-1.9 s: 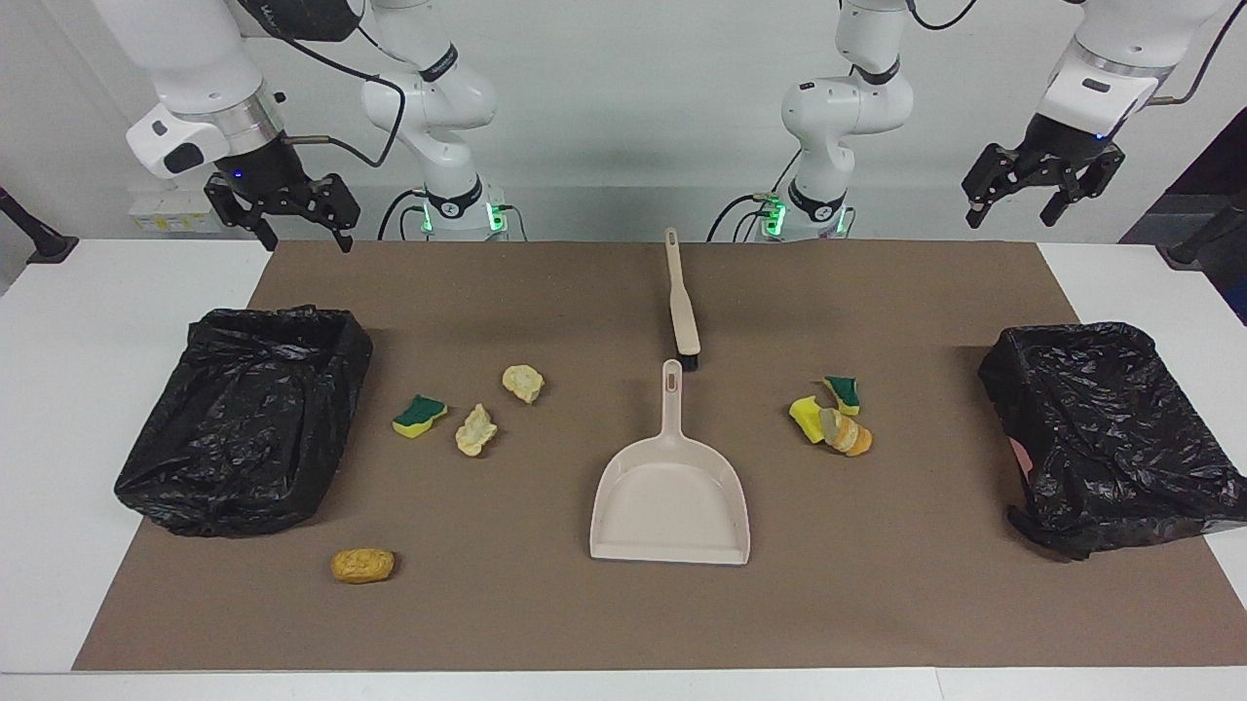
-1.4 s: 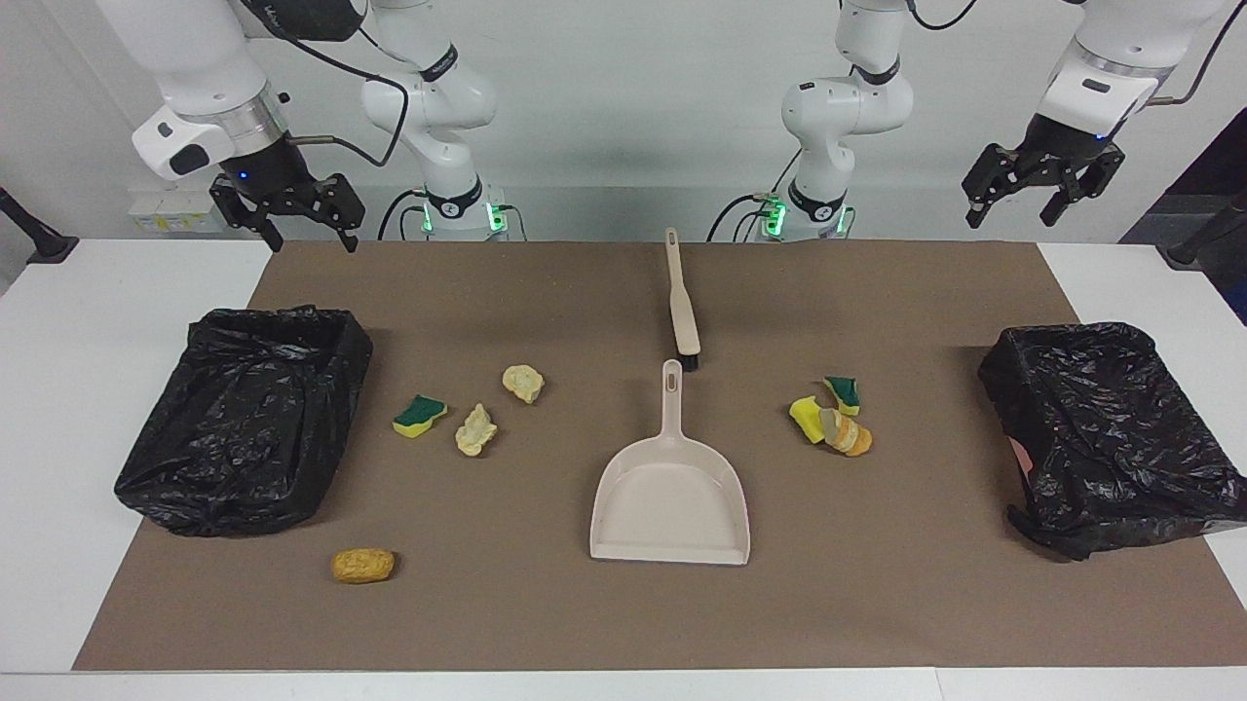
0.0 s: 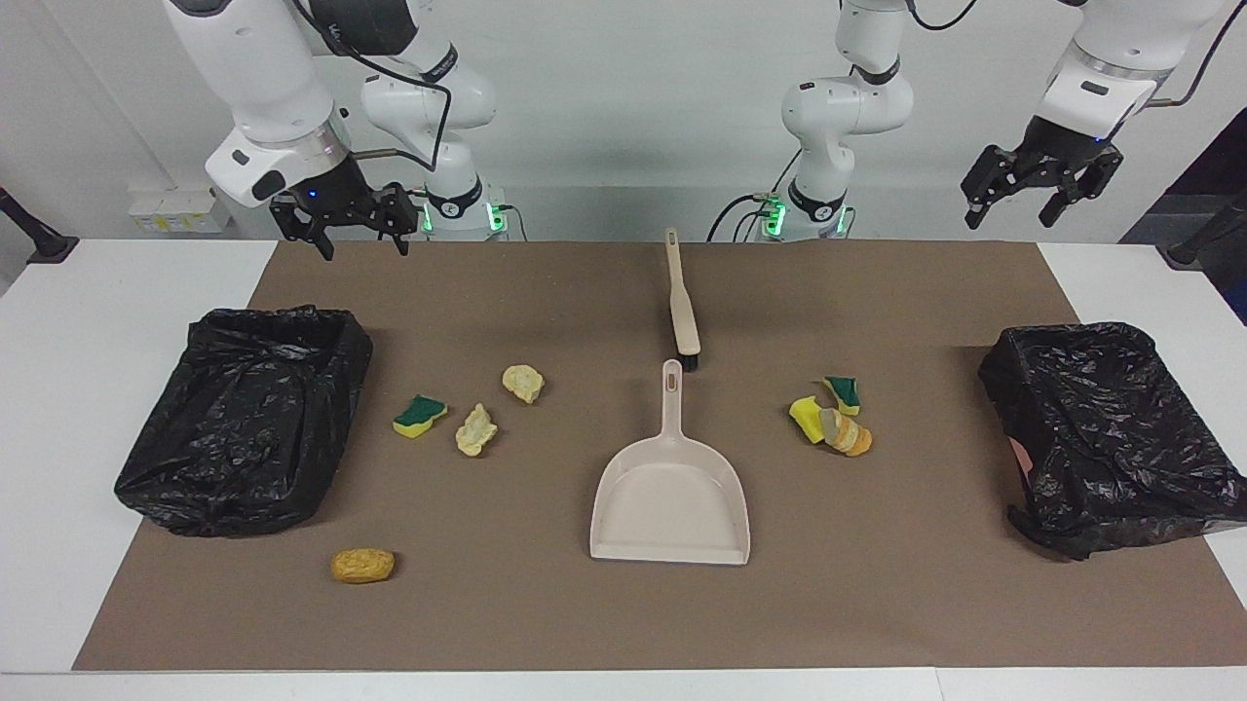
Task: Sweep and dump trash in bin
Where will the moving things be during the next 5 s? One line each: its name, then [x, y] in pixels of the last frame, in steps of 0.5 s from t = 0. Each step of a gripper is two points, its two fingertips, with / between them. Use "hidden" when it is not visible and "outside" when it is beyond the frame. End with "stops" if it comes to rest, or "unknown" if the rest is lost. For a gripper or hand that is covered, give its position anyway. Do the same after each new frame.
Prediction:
beige dustpan: [670, 489] [670, 489] [670, 489] [670, 489] [670, 489] [670, 489] [661, 486] [646, 481] [608, 465] [578, 442] [574, 413]
robot's left gripper: [975, 223]/[1044, 220] [963, 225]/[1029, 222] [932, 233]/[995, 231] [921, 238]/[983, 236] [918, 239]/[979, 238] [917, 240]/[979, 238] [909, 241]/[970, 240] [822, 259]/[881, 256] [704, 254]/[756, 252] [649, 262]/[695, 261] [650, 266]/[693, 265]
robot's right gripper: [332, 255]/[401, 251] [415, 323]/[483, 315] [508, 372]/[571, 369] [569, 398]/[628, 399] [640, 407]/[696, 409] [652, 408]/[693, 410] [657, 414]/[676, 414] [619, 400]/[639, 396] [535, 392]/[552, 381] [486, 407]/[496, 390] [493, 397]/[494, 379]

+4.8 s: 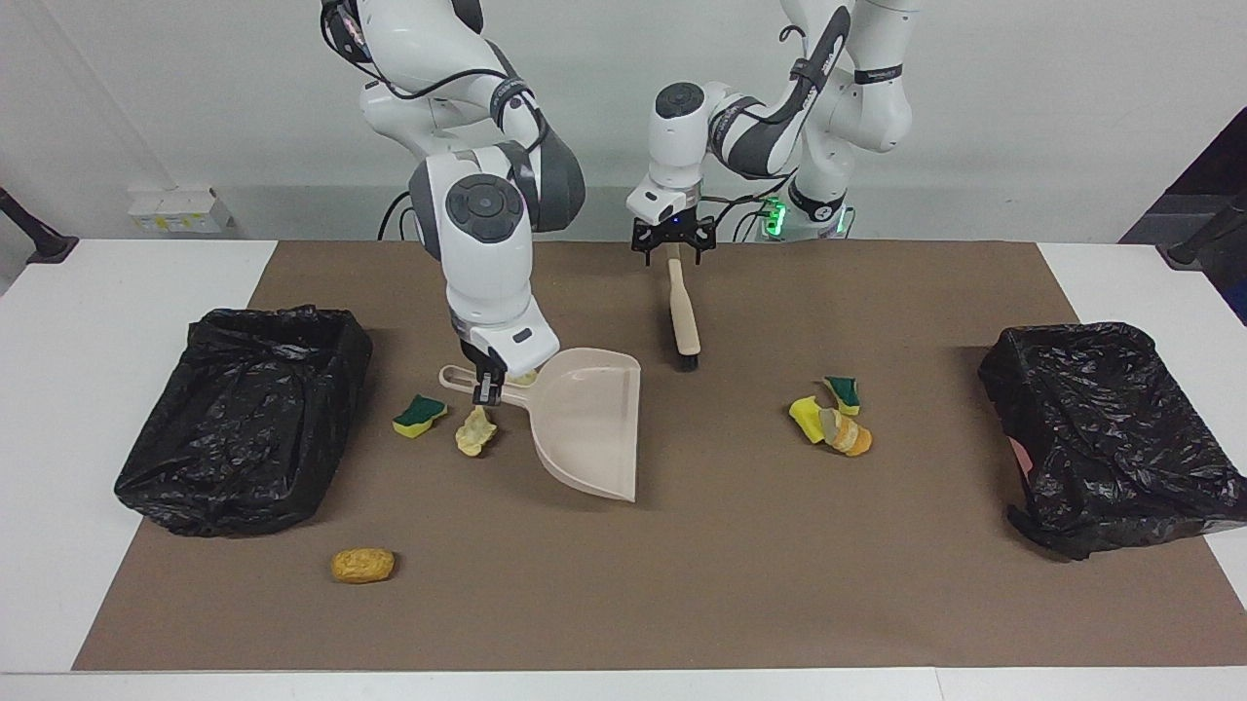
beige dustpan: [573, 419] [574, 406] [578, 400] [613, 401] [641, 403] [645, 403] [645, 403] [651, 406] [653, 409] [620, 408] [541, 395]
beige hand brush: [682, 304] [682, 304] [690, 307] [772, 313] [897, 353] [892, 384] [827, 385] [736, 366] [708, 362] [729, 344] [725, 309]
yellow-green sponge piece: [807, 417] [807, 417] [807, 417] [807, 417] [807, 417] [807, 417] [758, 411] [668, 412] [656, 437] [622, 441] [541, 430]
yellow-green sponge piece: [840, 393] [840, 393] [840, 393] [840, 393] [840, 393] [840, 393] [791, 392] [691, 367] [644, 402] [606, 408] [525, 397]
orange-striped bread piece: [846, 432] [846, 432] [846, 432] [846, 432] [846, 432] [846, 432] [794, 428] [703, 426] [683, 439] [650, 443] [572, 432]
robot's left gripper: [648, 263]/[693, 262] [656, 269]/[688, 268] [673, 271]/[685, 270] [748, 267]/[762, 266] [881, 301]/[895, 300] [877, 334]/[891, 334] [810, 338]/[823, 338] [720, 319]/[733, 321] [689, 313]/[702, 315] [730, 294]/[743, 294] [701, 261]/[714, 260]
robot's right gripper: [491, 402]/[495, 384] [495, 399]/[495, 381] [499, 394]/[499, 377] [541, 397]/[541, 381] [572, 399]/[571, 384] [571, 399]/[571, 384] [572, 400]/[572, 384] [578, 403]/[577, 388] [578, 406]/[578, 391] [546, 401]/[547, 385] [454, 388]/[457, 371]

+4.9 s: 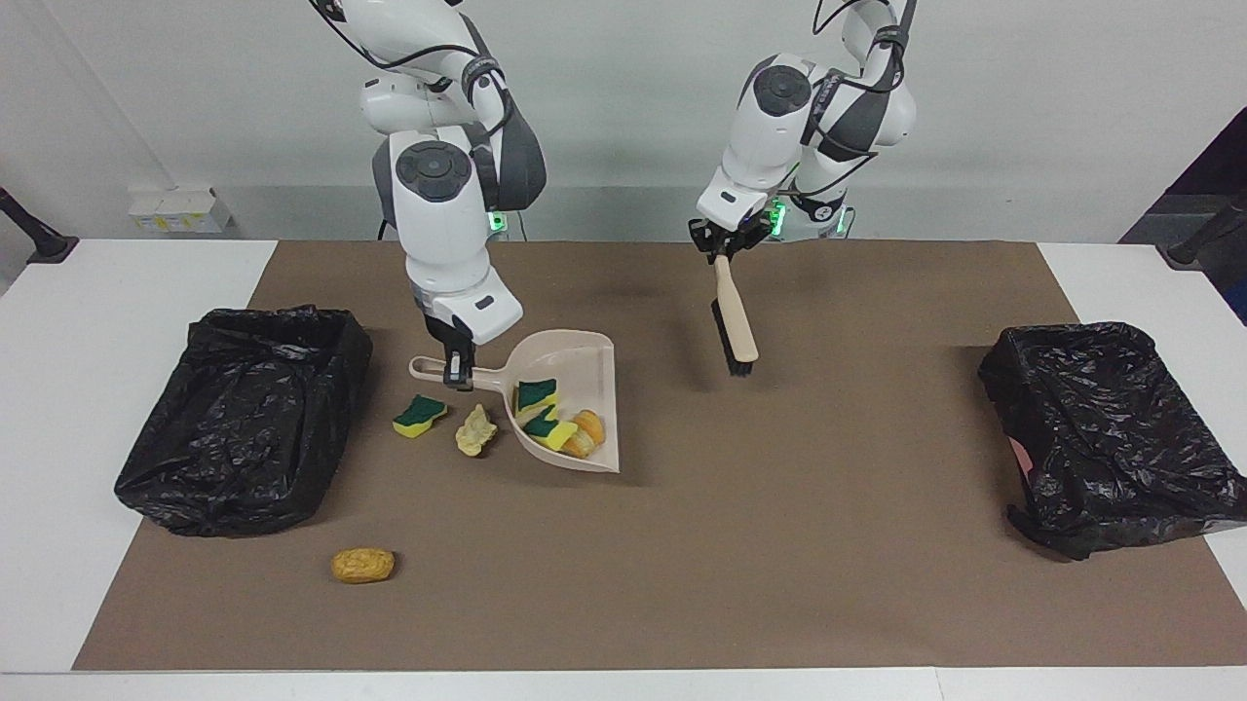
beige dustpan: [551, 395] [483, 392] [384, 391] [258, 383] [192, 381] [132, 375] [97, 358] [128, 361] [235, 382] [343, 399] [456, 420]
beige hand brush: [731, 310] [699, 304] stops
yellow-green sponge piece: [551, 430] [483, 428] [378, 426] [253, 415] [238, 415] [236, 403] [265, 368] [265, 368] hidden [265, 368] [265, 368]
yellow-green sponge piece: [536, 397] [470, 395] [373, 392] [254, 380] [209, 379] [169, 373] [167, 363] [195, 372] [208, 395] stops
orange-striped bread piece: [583, 432] [517, 431] [415, 430] [288, 425] [251, 443] [226, 456] [239, 456] stops
robot's left gripper: [710, 262]/[724, 261] [682, 262]/[695, 261] [680, 268]/[692, 268] [670, 268]/[706, 267] [693, 291]/[736, 284] [791, 318]/[837, 308] [871, 312]/[921, 309] [939, 265]/[999, 264] [978, 226]/[1044, 225] stops
robot's right gripper: [465, 389]/[467, 372] [395, 389]/[398, 371] [283, 386]/[288, 368] [139, 358]/[149, 340] [43, 337]/[59, 320] [30, 316]/[45, 298] outside/[0, 263] outside/[6, 262] [123, 324]/[139, 307] [237, 348]/[250, 332] [367, 357]/[383, 344]

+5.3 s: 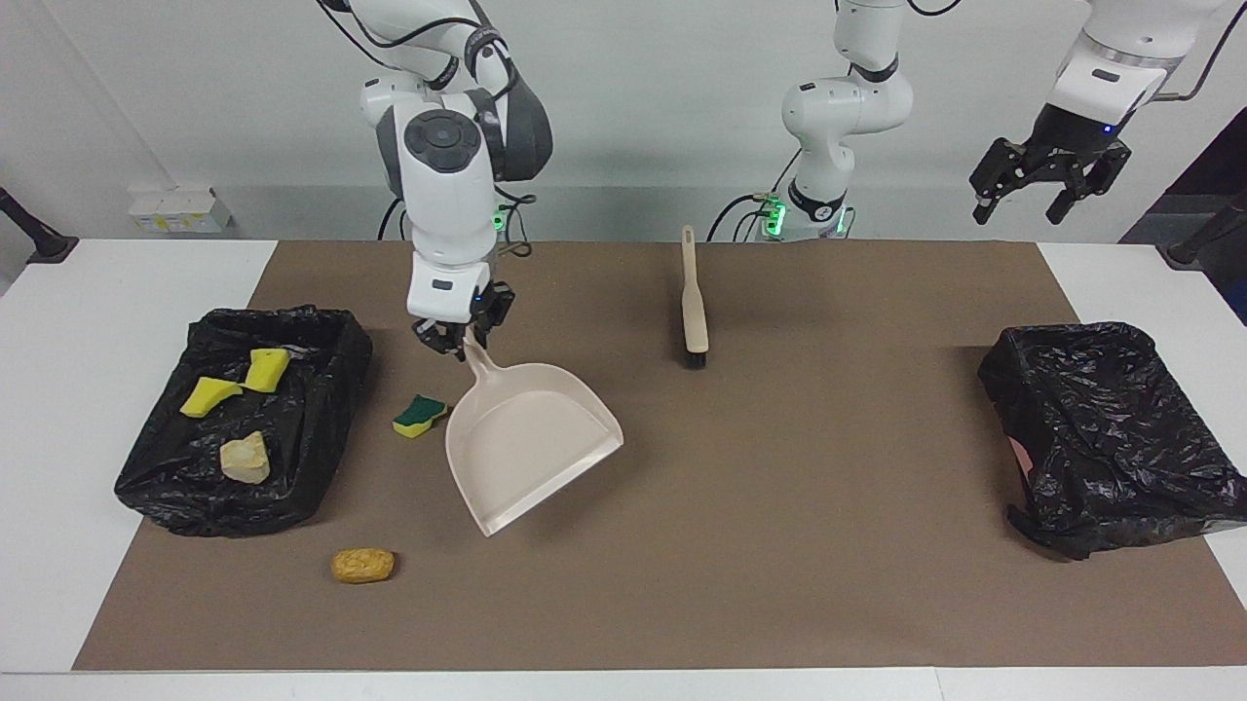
beige dustpan: [526, 434] [608, 451] [662, 484] [670, 491] stops
beige hand brush: [694, 304] [694, 304] hidden hidden [694, 304] [694, 304] [694, 304] [694, 304] [694, 304] hidden [650, 271]
robot's left gripper: [984, 219]/[1052, 218] [982, 217]/[1050, 216] [982, 217]/[1050, 216] [982, 217]/[1049, 215] [994, 236]/[1064, 235] [941, 300]/[1010, 301] [807, 347]/[873, 352] [704, 404]/[763, 408] [665, 399]/[721, 403] [640, 396]/[694, 399] [648, 400]/[683, 402]
robot's right gripper: [453, 357]/[471, 347] [571, 367]/[590, 364] [647, 409]/[665, 408] [639, 412]/[678, 411] [630, 356]/[685, 354] [655, 299]/[705, 299] [669, 265]/[716, 264] [668, 264]/[701, 264] [677, 258]/[700, 258] [681, 258]/[694, 258] [645, 222]/[658, 223]

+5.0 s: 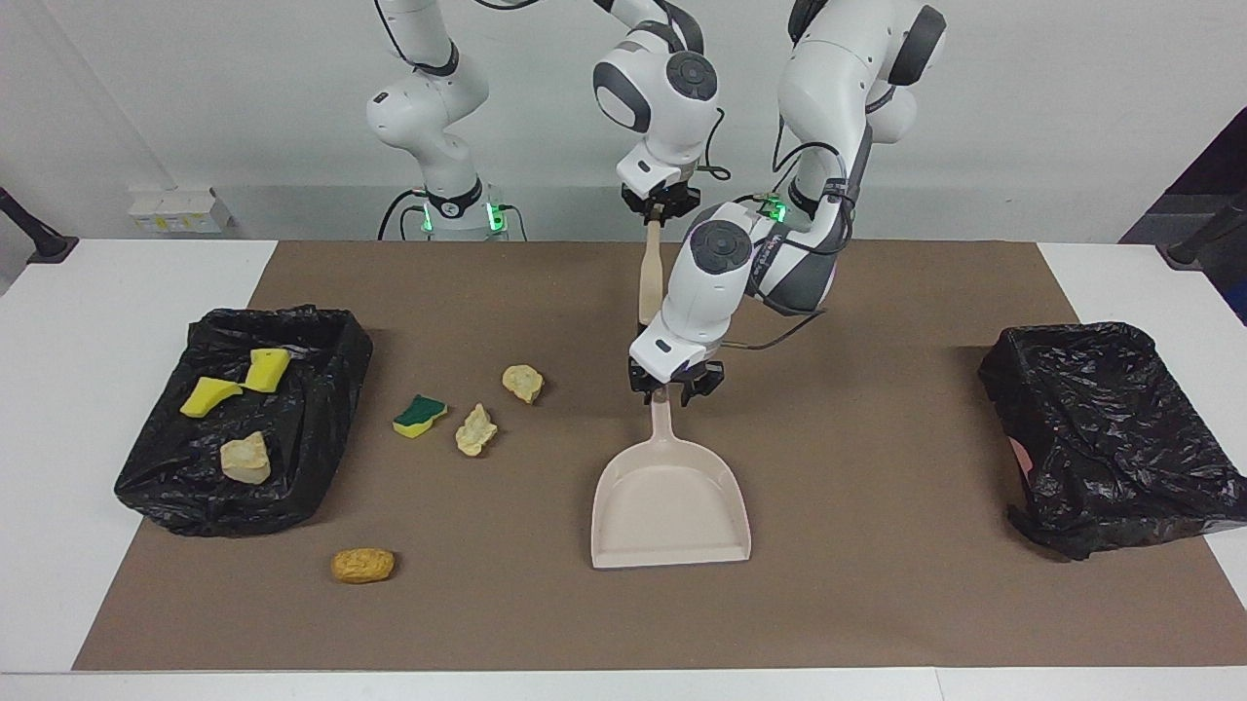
beige dustpan: [670, 491] [676, 498] [724, 469] [703, 406] [679, 379] [675, 375] [674, 376] stops
beige hand brush: [651, 271] [593, 276] [511, 342] [388, 432] [324, 504] [346, 529] [396, 535] [482, 493] [449, 506] [533, 468] [604, 425]
golden-brown nugget: [362, 565] [362, 565] [362, 565] [362, 565] [362, 565] [383, 561] [417, 555] [508, 503] [521, 495] [583, 461] [641, 425]
robot's left gripper: [648, 400]/[683, 402] [682, 404]/[700, 407] [772, 374]/[789, 384] [784, 348]/[794, 363] [755, 328]/[762, 342] [751, 327]/[759, 341] [750, 326]/[758, 339] [746, 330]/[755, 343] stops
robot's right gripper: [646, 222]/[659, 224] [592, 221]/[606, 223] [510, 280]/[525, 282] [383, 362]/[400, 363] [313, 429]/[331, 430] [309, 465]/[327, 464] [362, 463]/[379, 459] [438, 424]/[453, 418] [391, 449]/[406, 442] [472, 430]/[485, 422] [554, 375]/[565, 366]

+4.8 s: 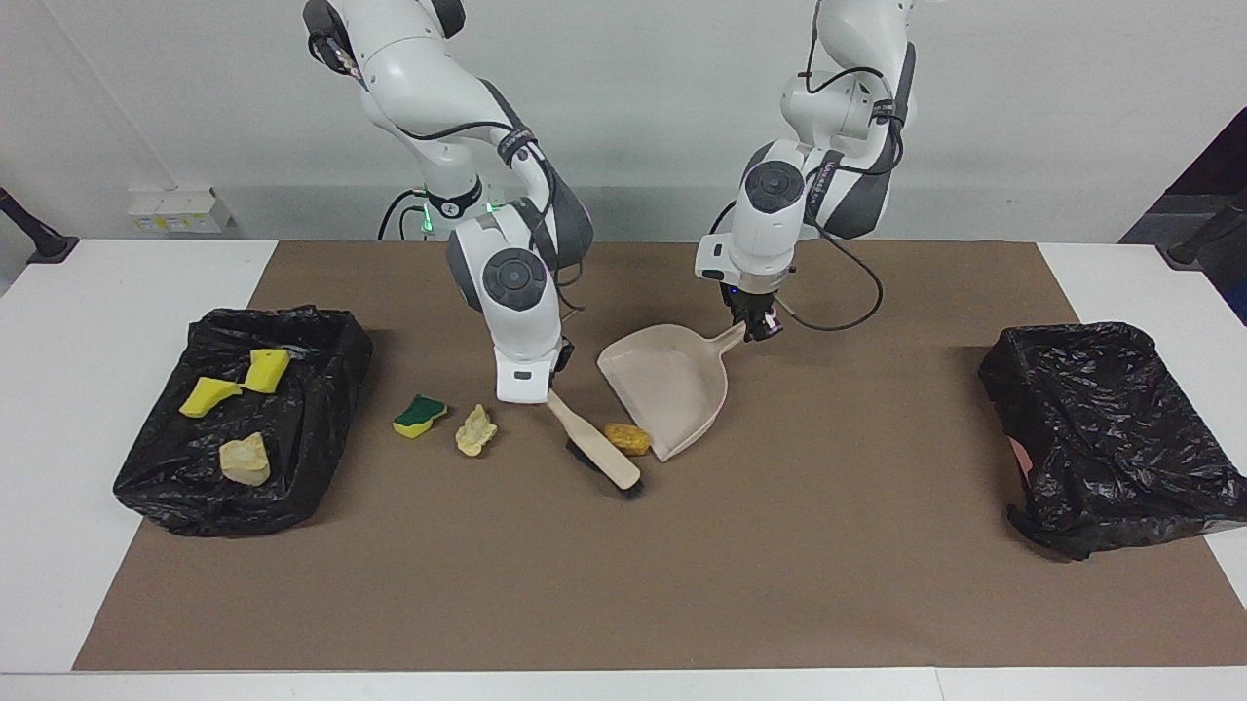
beige hand brush: [590, 442] [622, 394] [544, 402] [435, 413] [389, 396] [406, 386] [485, 387] [576, 380] [620, 365] [608, 338] [568, 354]
yellow-green sponge piece: [419, 415] [419, 415] [419, 415] [419, 415] [419, 415] [424, 404] [504, 399] [596, 386] [651, 373] [620, 370] [628, 370]
pale yellow crumpled lump: [475, 430] [475, 430] [475, 430] [475, 430] [475, 430] [475, 430] [514, 428] [613, 415] [660, 405] stops
pale yellow rounded lump: hidden [522, 382] [522, 382] [522, 382] [522, 382] [522, 382] [524, 381] [580, 358] [597, 359] [585, 383] [592, 380]
golden-brown nugget: [625, 438] [671, 401] [674, 398] [662, 392] [661, 391] [661, 391] [661, 391] [661, 391] [680, 388] stops
robot's right gripper: [534, 395]/[546, 386] [572, 347]/[583, 338] [514, 341]/[529, 336] [446, 345]/[461, 347] [409, 333]/[423, 337] [420, 325]/[434, 328] [484, 330]/[498, 330] [565, 326]/[578, 324] [595, 307]/[608, 304] [581, 282]/[595, 279] [529, 295]/[543, 292]

